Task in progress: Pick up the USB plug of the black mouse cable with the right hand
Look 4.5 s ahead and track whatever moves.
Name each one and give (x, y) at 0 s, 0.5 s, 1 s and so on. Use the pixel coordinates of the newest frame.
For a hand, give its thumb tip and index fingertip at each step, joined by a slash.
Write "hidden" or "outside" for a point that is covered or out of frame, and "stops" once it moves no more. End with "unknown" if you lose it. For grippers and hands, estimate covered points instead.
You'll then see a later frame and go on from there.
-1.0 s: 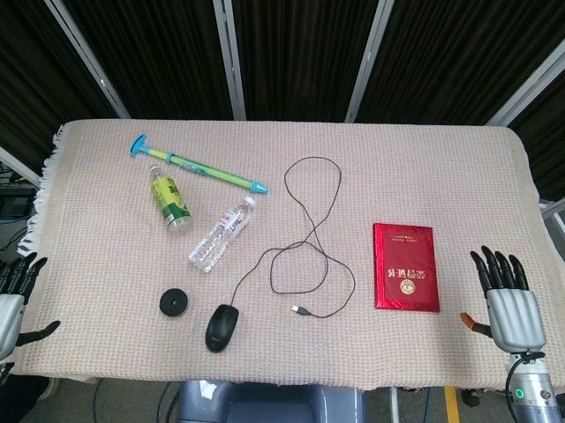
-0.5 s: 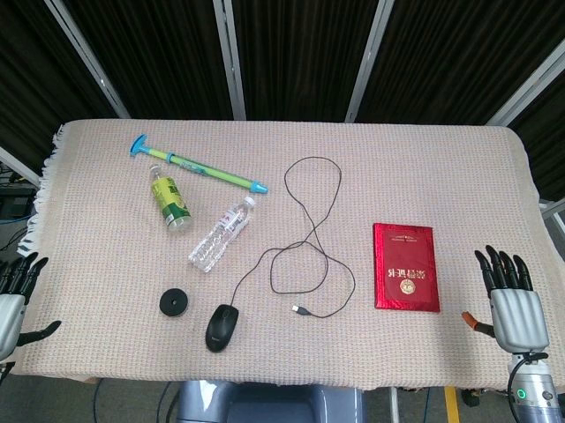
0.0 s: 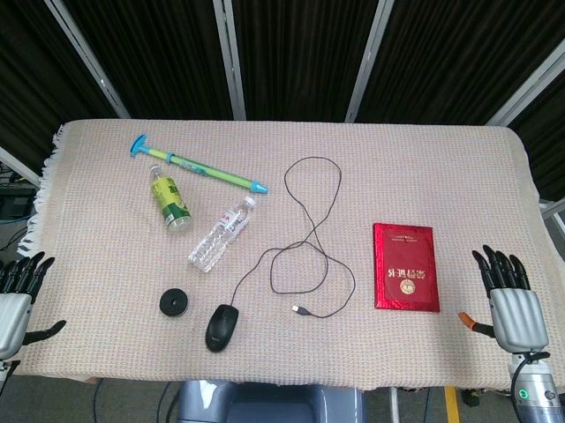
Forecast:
black USB plug of mouse cable: (301, 310) (301, 310) (301, 310) (301, 310) (301, 310) (301, 310) (300, 310) (295, 303) (301, 277) (324, 266)
right robot hand: (460, 314)/(473, 251) (391, 307)/(390, 275) (335, 310)/(335, 289) (313, 316)/(313, 298) (310, 321)/(310, 303) (306, 318)/(306, 304) (305, 316)/(305, 306) (301, 310)/(302, 304) (306, 284)/(308, 279) (327, 275)/(328, 269)

